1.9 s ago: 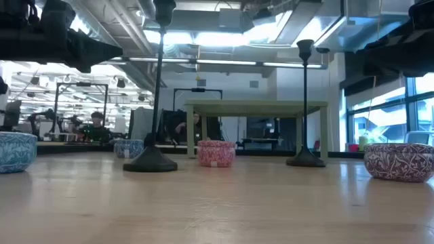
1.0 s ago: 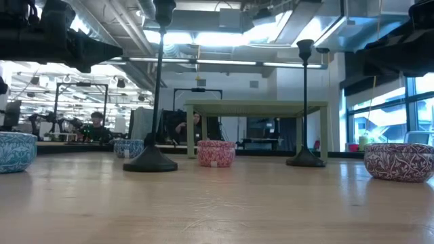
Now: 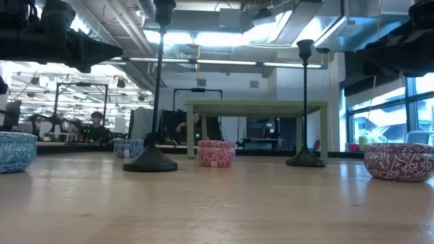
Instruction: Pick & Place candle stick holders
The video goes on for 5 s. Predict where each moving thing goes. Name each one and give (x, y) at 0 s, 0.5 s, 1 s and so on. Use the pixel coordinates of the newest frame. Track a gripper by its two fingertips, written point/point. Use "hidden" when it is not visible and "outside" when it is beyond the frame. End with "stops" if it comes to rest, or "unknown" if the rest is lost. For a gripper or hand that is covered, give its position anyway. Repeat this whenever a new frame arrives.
robot's left gripper: (123, 53)/(123, 53) (123, 53)/(123, 53) (123, 53)/(123, 53) (123, 53)/(123, 53) (123, 53)/(123, 53) (123, 53)/(123, 53) (123, 43)/(123, 43) (118, 22)/(118, 22) (117, 11)/(117, 10) (125, 6)/outside (147, 2)/outside
robot's right gripper: (367, 54)/(365, 54) (367, 54)/(365, 54) (367, 54)/(365, 54) (367, 54)/(365, 54) (369, 38)/(367, 38) (357, 30)/(356, 31) (359, 21)/(357, 21) (347, 21)/(346, 22) (341, 26)/(340, 28) (345, 17)/(338, 26) (325, 39)/(319, 48)

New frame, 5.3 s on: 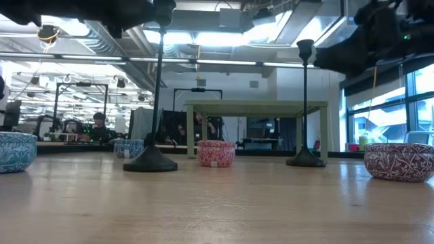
black candlestick holder: (305, 104) (305, 104) (305, 104) (301, 87) (295, 64) (291, 30) (288, 41) (287, 62) (286, 70) stops
robot's right gripper: (315, 58)/(312, 66) (303, 62)/(301, 70) (297, 67)/(296, 74) (295, 58)/(295, 61) (288, 18)/(288, 22) outside (287, 11)/(289, 12) (278, 36)/(280, 37) (276, 50)/(278, 51) (276, 54)/(279, 54) (278, 55)/(286, 56)

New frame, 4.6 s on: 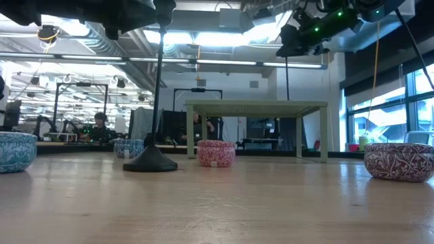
black candlestick holder: (156, 85) (156, 85) (156, 85) (156, 85) (156, 85) (156, 85) (160, 81) (188, 45) (216, 24) (232, 31) (234, 42)
robot's left gripper: (157, 20)/(159, 15) (157, 20)/(159, 15) (160, 21)/(159, 15) (151, 36)/(142, 28) (157, 54)/(146, 45) (164, 52)/(152, 43) (179, 46)/(171, 42) outside outside outside outside
robot's right gripper: (275, 55)/(280, 56) (280, 52)/(288, 53) (292, 39)/(299, 42) (307, 23)/(303, 37) (311, 25)/(300, 43) (298, 27)/(289, 44) (298, 27)/(289, 44) (271, 14)/(261, 32) outside/(218, 17) outside/(215, 9) (216, 12)/(216, 17)

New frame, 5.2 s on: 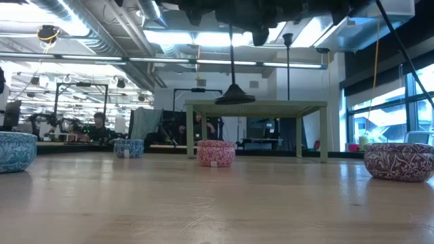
black candlestick holder: (232, 46) (231, 49) (235, 51) (240, 52) (245, 54) (257, 41) (261, 34) (256, 53) (257, 64) (259, 66) (260, 68)
robot's left gripper: outside (238, 4)/(239, 2) (238, 6)/(239, 2) (233, 18)/(235, 15) (220, 20)/(222, 18) (213, 13)/(215, 10) (213, 12)/(215, 10) (213, 12)/(215, 10) (210, 17)/(212, 16) stops
robot's right gripper: (216, 15)/(217, 19) (217, 21)/(218, 24) (218, 22)/(218, 25) (221, 28)/(222, 30) (232, 18)/(233, 20) outside (254, 7)/(255, 8) (247, 37)/(249, 38) (250, 46)/(252, 47) (252, 48)/(254, 49) (253, 53)/(255, 53)

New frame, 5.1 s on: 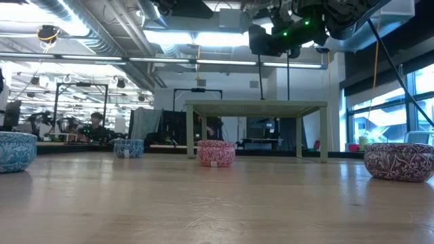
robot's right gripper: (252, 52)/(254, 52) (252, 52)/(254, 52) (252, 52)/(254, 52) (252, 56)/(254, 56) (253, 58)/(255, 58) (252, 54)/(254, 54) (252, 55)/(256, 55) (253, 49)/(259, 49) (253, 51)/(262, 50) (255, 55)/(265, 54) (254, 56)/(264, 55)

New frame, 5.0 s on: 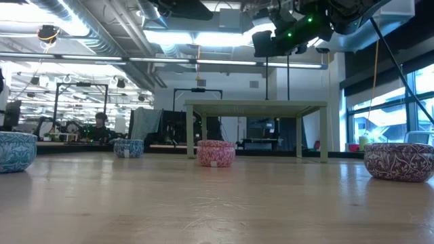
robot's left gripper: (210, 18)/(212, 18) (210, 18)/(212, 18) (210, 18)/(212, 18) (210, 18)/(212, 18) (211, 17)/(213, 16) (218, 2)/outside outside (231, 34)/(232, 29) (253, 64)/(258, 60) (262, 90)/(269, 87) (267, 88)/(270, 87)
robot's right gripper: (254, 56)/(264, 55) (258, 54)/(269, 53) (269, 47)/(280, 45) (308, 27)/(311, 35) (322, 38)/(323, 41) (321, 41)/(321, 43) (319, 41)/(320, 43) (317, 40)/(318, 42) stops

